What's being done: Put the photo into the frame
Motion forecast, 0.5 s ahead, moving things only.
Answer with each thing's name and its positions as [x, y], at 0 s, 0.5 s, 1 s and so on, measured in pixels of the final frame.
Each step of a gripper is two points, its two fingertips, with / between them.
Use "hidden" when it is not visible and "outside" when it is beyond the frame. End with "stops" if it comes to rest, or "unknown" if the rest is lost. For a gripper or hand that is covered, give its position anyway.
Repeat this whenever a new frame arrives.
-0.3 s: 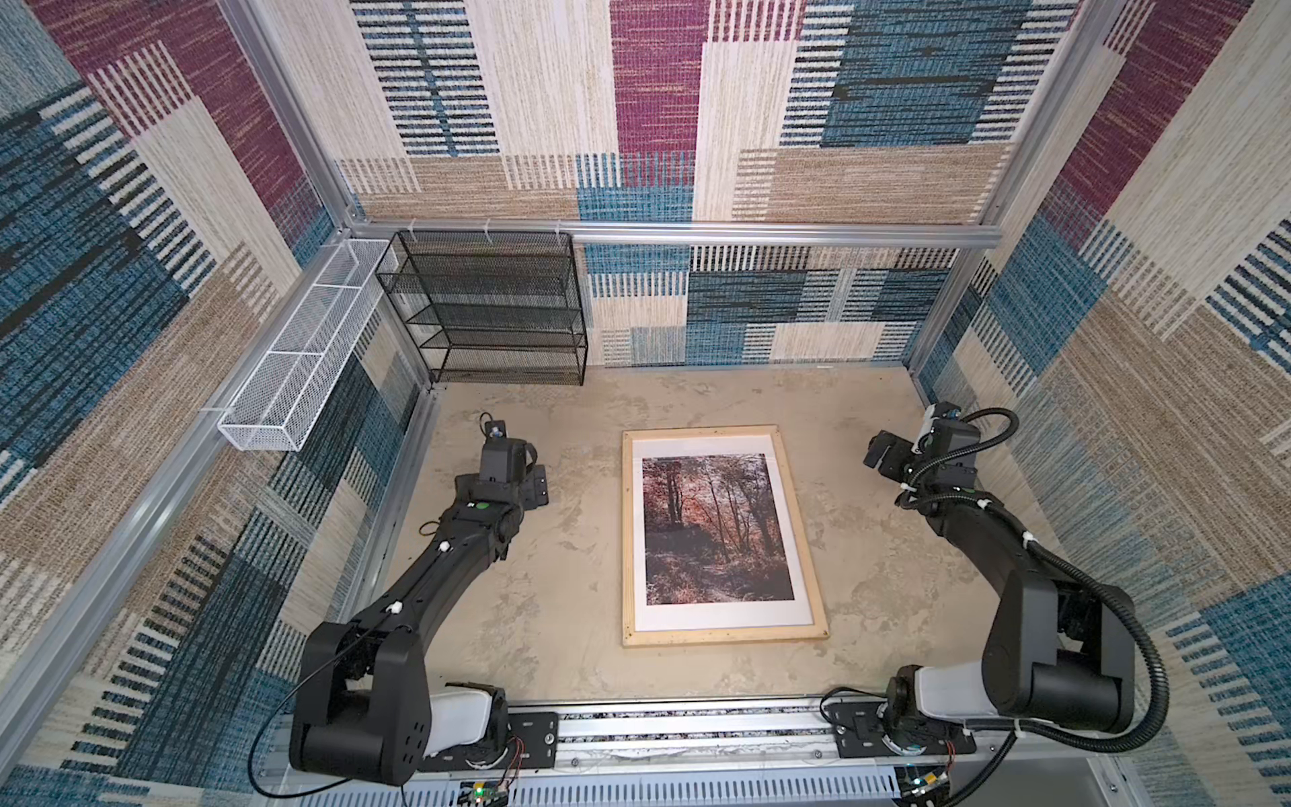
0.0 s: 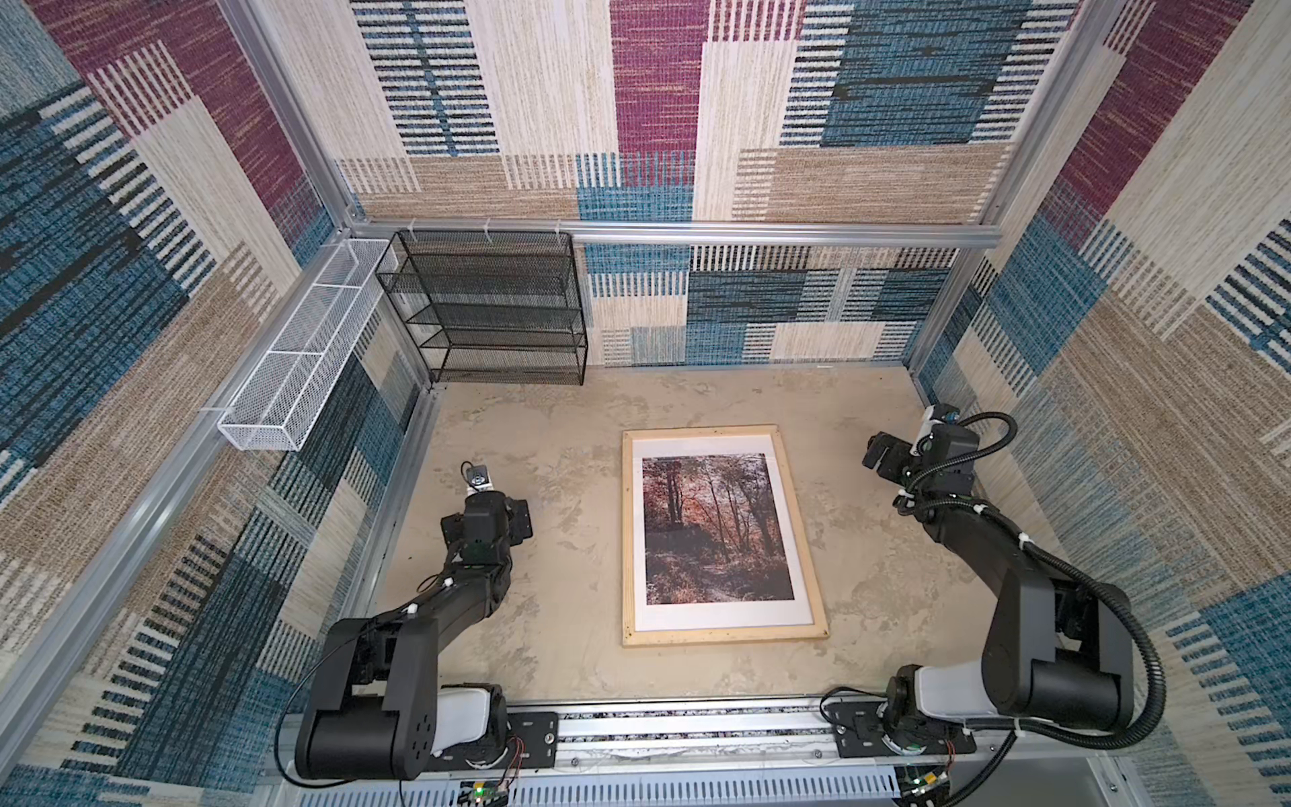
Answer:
robot's left gripper: [461, 515]/[512, 504] [474, 490]/[523, 482]

